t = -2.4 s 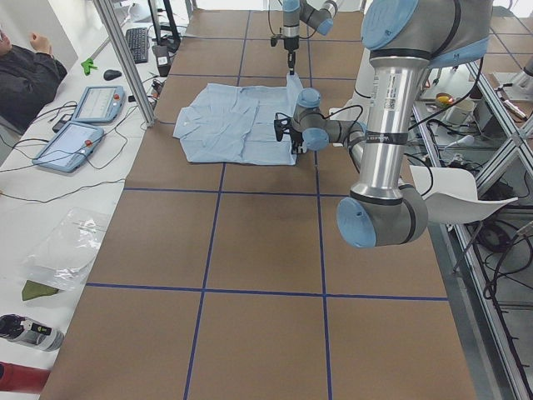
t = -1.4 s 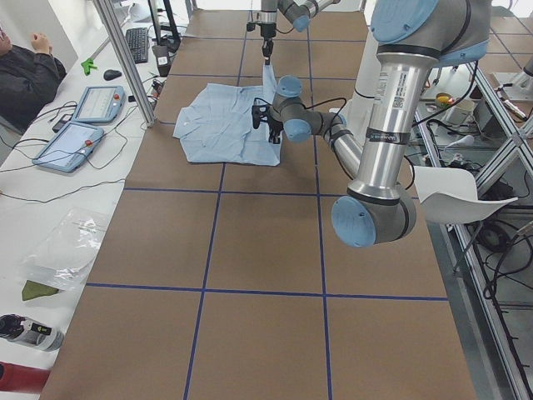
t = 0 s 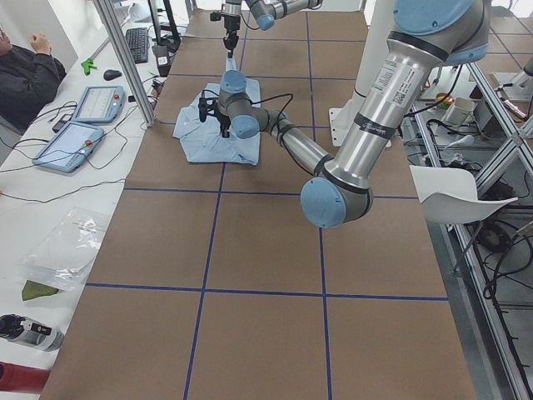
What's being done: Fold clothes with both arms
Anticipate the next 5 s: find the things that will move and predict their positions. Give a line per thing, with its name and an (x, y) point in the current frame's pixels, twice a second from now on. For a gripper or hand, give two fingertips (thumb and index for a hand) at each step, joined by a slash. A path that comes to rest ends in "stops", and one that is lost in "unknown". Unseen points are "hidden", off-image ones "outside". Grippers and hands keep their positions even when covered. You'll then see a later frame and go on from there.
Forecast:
hand on the left: (3, 36)/(0, 30) (3, 36)/(0, 30) (3, 37)/(0, 31) (16, 36)/(18, 32) (30, 35)/(36, 32) (29, 36)/(36, 31) (28, 36)/(35, 30) (28, 37)/(35, 31) (28, 37)/(34, 30) stops
robot's left gripper: (221, 135)/(221, 135) (206, 141)/(206, 141) (201, 147)/(201, 147) (199, 151)/(199, 151) (199, 150)/(199, 150) (196, 153)/(196, 153) (196, 152)/(196, 152) (196, 151)/(196, 151) (193, 159)/(193, 142) stops
robot's right gripper: (230, 58)/(230, 58) (220, 62)/(220, 62) (216, 66)/(216, 66) (214, 68)/(214, 68) (213, 68)/(213, 68) (213, 69)/(213, 69) (213, 69)/(213, 69) (211, 69)/(213, 68) (209, 69)/(218, 64) (228, 74)/(235, 69) (241, 86)/(247, 79)

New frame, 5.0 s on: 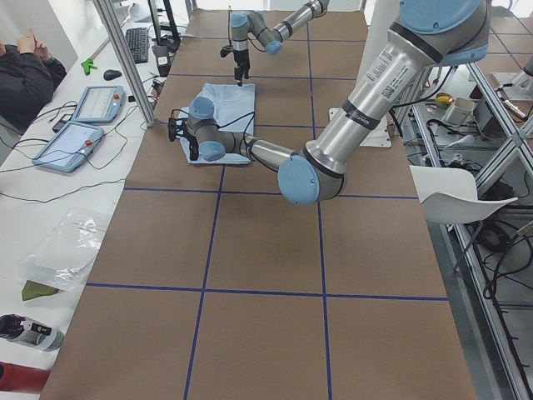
light blue shirt: (219, 124) (219, 124) (219, 124) (225, 119) (235, 112) (249, 107) (270, 105) (288, 103) stops
hand on the left: (27, 38)/(31, 28) (27, 37)/(31, 29) (27, 37)/(32, 30) outside outside outside outside outside outside (12, 38)/(8, 31) (13, 39)/(8, 30)
hand on the right: (35, 46)/(36, 41) (35, 46)/(36, 41) (35, 46)/(36, 41) (42, 53)/(45, 52) (52, 64)/(57, 67) (60, 70)/(65, 76) (63, 71)/(68, 77) stops
robot's left gripper: (192, 158)/(192, 139) (192, 156)/(192, 137) (192, 157)/(192, 137) (192, 157)/(192, 138) (191, 156)/(191, 137) (192, 158)/(191, 139) (192, 160)/(192, 141) (194, 159)/(193, 140) (214, 149)/(213, 130) (260, 135)/(255, 118) (279, 136)/(272, 121)
robot's right gripper: (241, 86)/(247, 79) (245, 88)/(250, 82) (248, 90)/(252, 85) (251, 87)/(251, 87) (263, 77)/(263, 77) (290, 66)/(290, 66) (327, 70)/(327, 70) (339, 72)/(338, 71) (315, 64)/(312, 62) (292, 50)/(292, 49) (286, 48)/(287, 46)

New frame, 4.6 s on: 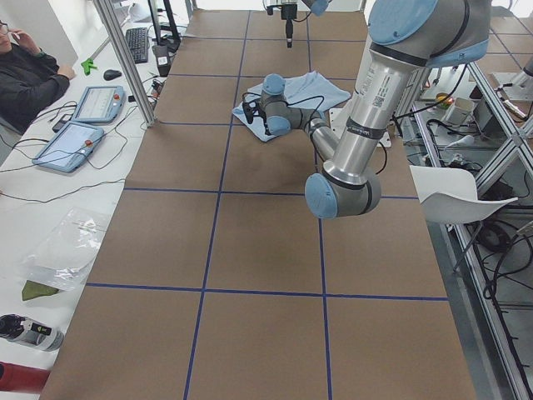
light blue shirt: (288, 103) (288, 103) (288, 103) (288, 103) (288, 103) (288, 103) (285, 105) (280, 109) (267, 114) (254, 119) (246, 122)
robot's left gripper: (266, 134)/(260, 117) (278, 137)/(272, 122) (275, 141)/(269, 127) (273, 143)/(268, 130) (271, 142)/(266, 131) (270, 141)/(266, 132) (264, 136)/(264, 136) (244, 137)/(244, 137) (219, 136)/(219, 136) (196, 133)/(196, 133) (188, 135)/(188, 134)
robot's right gripper: (290, 48)/(290, 47) (286, 48)/(287, 47) (286, 48)/(286, 47) (285, 48)/(286, 47) (285, 49)/(286, 47) (285, 49)/(286, 47) (285, 49)/(286, 47) (283, 48)/(284, 47) (280, 48)/(281, 47) (278, 49)/(279, 47) (276, 50)/(277, 48)

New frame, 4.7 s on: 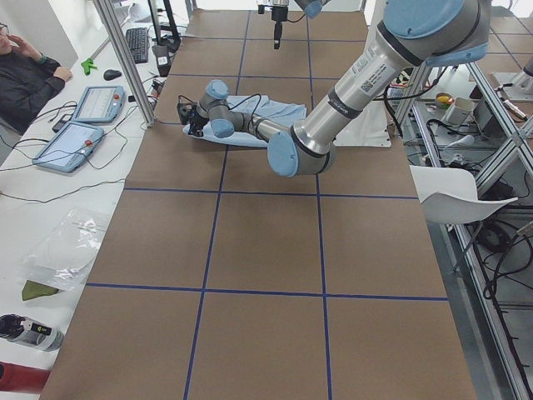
robot's left gripper: (191, 134)/(191, 134) (188, 134)/(188, 134) (196, 140)/(193, 124) (208, 145)/(207, 127) (221, 148)/(221, 129) (225, 147)/(225, 128) stops
robot's right gripper: (277, 50)/(278, 48) (275, 51)/(276, 49) (275, 57)/(275, 54) (277, 72)/(277, 66) (281, 93)/(278, 82) (289, 107)/(283, 95) (291, 111)/(284, 99) (290, 115)/(283, 102) (290, 115)/(283, 102) (285, 112)/(279, 99) (278, 100)/(272, 88)

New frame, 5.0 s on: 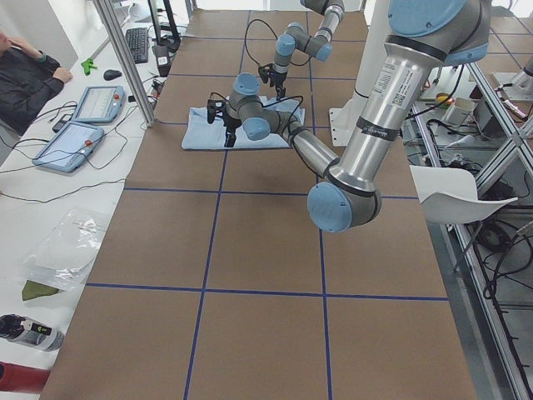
robot's left gripper: (226, 146)/(226, 127) (226, 146)/(226, 127) (226, 146)/(226, 127) (226, 148)/(226, 129) (226, 148)/(226, 130) (226, 147)/(226, 128) (227, 145)/(227, 127) (228, 141)/(228, 122) (231, 137)/(231, 118) (256, 130)/(254, 111) (286, 135)/(281, 118)
robot's right gripper: (278, 100)/(272, 88) (277, 89)/(271, 76) (265, 93)/(259, 81) (252, 108)/(247, 96) (251, 111)/(245, 99) (250, 110)/(245, 98) (246, 102)/(240, 89) (237, 83)/(231, 71) (235, 80)/(229, 70) (250, 73)/(245, 65) (261, 69)/(258, 62)

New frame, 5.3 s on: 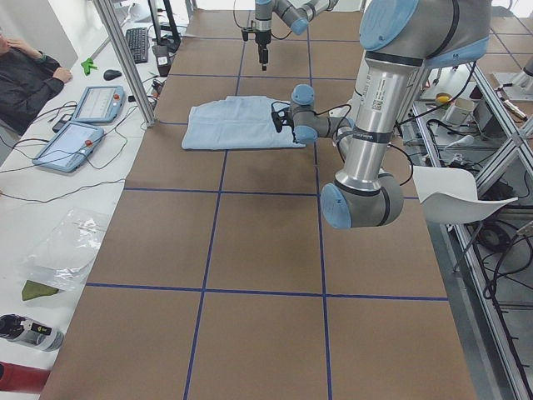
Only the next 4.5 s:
robot's left gripper: (294, 141)/(288, 124) (301, 144)/(295, 128) (302, 145)/(296, 130) (302, 146)/(296, 132) (304, 148)/(298, 133) (304, 147)/(299, 134) (303, 146)/(299, 136) (303, 144)/(300, 137) (301, 139)/(301, 139) (301, 137)/(301, 137)
robot's right gripper: (265, 71)/(262, 64) (267, 73)/(265, 66) (267, 74)/(265, 67) (267, 74)/(265, 67) (268, 74)/(265, 67) (268, 74)/(265, 67) (267, 74)/(265, 67) (267, 74)/(265, 67) (268, 74)/(266, 67) (276, 81)/(276, 74)

